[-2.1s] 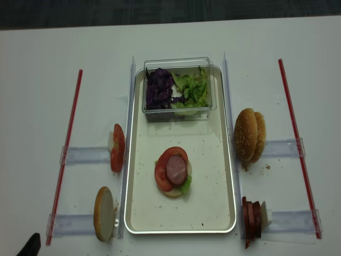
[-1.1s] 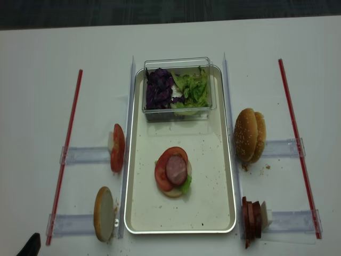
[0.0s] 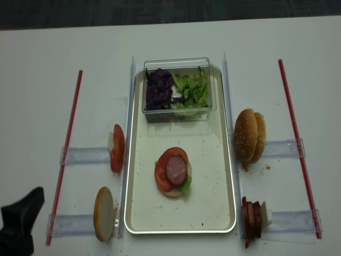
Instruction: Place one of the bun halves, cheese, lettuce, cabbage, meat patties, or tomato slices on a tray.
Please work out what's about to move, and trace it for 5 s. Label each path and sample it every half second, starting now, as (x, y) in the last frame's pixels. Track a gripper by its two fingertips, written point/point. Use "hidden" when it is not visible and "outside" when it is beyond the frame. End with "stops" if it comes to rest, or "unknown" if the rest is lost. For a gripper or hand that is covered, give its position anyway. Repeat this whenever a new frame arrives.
black robot gripper: (37, 188)/(43, 188) (52, 136)/(58, 134) (64, 95)/(75, 95) (68, 82)/(87, 82) (70, 76)/(98, 76) (87, 74)/(113, 78) (117, 73)/(139, 80) (138, 73)/(158, 80) (145, 70)/(165, 76) (146, 70)/(166, 75) (149, 81)/(167, 86)

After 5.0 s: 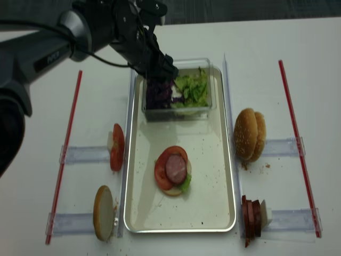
clump of shredded purple cabbage: (161, 85) (161, 85) (161, 85) (161, 85) (161, 86) (160, 89) (160, 91) stops
black robot gripper: (149, 81)/(167, 86) (151, 89)/(168, 93) (152, 92)/(169, 96) (153, 94)/(168, 98) (154, 95)/(166, 98) (156, 96)/(164, 99) (157, 97)/(162, 99) stops

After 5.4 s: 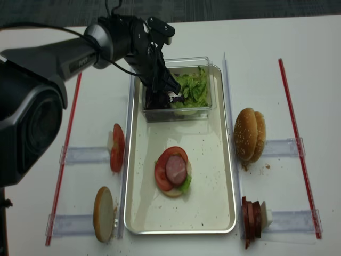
clump of shredded purple cabbage: (159, 92) (160, 91) (160, 91) (159, 93) (159, 93) (159, 93) (159, 89) (159, 82) (159, 79) (162, 87) (170, 99)
black robot gripper: (157, 97)/(161, 98) (158, 92)/(162, 93) (158, 89)/(162, 91) (157, 94)/(162, 96) (157, 95)/(161, 97) (157, 94)/(161, 96) (158, 88)/(162, 89) (159, 77)/(163, 79) (160, 72)/(164, 74) (163, 81)/(167, 83) (171, 93)/(175, 95)

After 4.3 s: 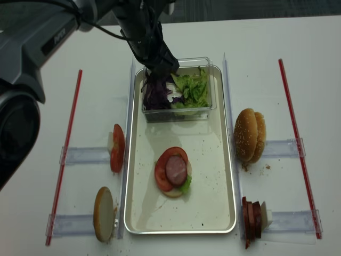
clump of shredded purple cabbage: (159, 82) (166, 94) (174, 105) (177, 106) (175, 103) (175, 104) (174, 118) (169, 147) (166, 168) (166, 173) (167, 170)
black robot gripper: (159, 76)/(164, 77) (167, 88)/(172, 90) (175, 100)/(180, 102) (180, 101)/(184, 103) (178, 98)/(183, 99) (179, 98)/(183, 100) (179, 111)/(183, 113) (174, 142)/(179, 144) (171, 162)/(176, 164) (170, 168)/(175, 170) (172, 166)/(176, 168)

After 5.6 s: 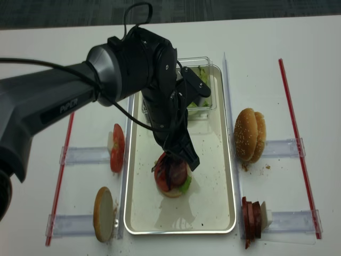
clump of shredded purple cabbage: (169, 164) (168, 164) (166, 165) (166, 174) (166, 174) (166, 174) (168, 175) (168, 175) stops
black robot gripper: (174, 163)/(178, 164) (172, 163)/(176, 164) (170, 164)/(175, 165) (170, 171)/(174, 173) (170, 172)/(174, 173) (170, 171)/(175, 173) (170, 171)/(178, 174) (168, 169)/(180, 175) (165, 166)/(183, 176) (163, 164)/(185, 176) (162, 162)/(186, 177)

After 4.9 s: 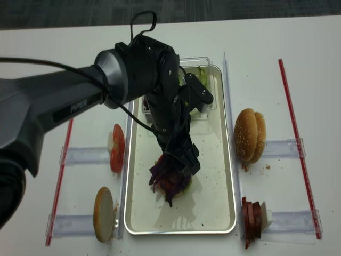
black robot gripper: (162, 162)/(186, 177) (161, 163)/(186, 179) (160, 165)/(186, 183) (163, 157)/(188, 178) (173, 130)/(199, 151) (168, 125)/(195, 146) (156, 118)/(183, 137) (121, 100)/(150, 115) (86, 82)/(118, 92) (62, 73)/(95, 78) (53, 73)/(87, 76)

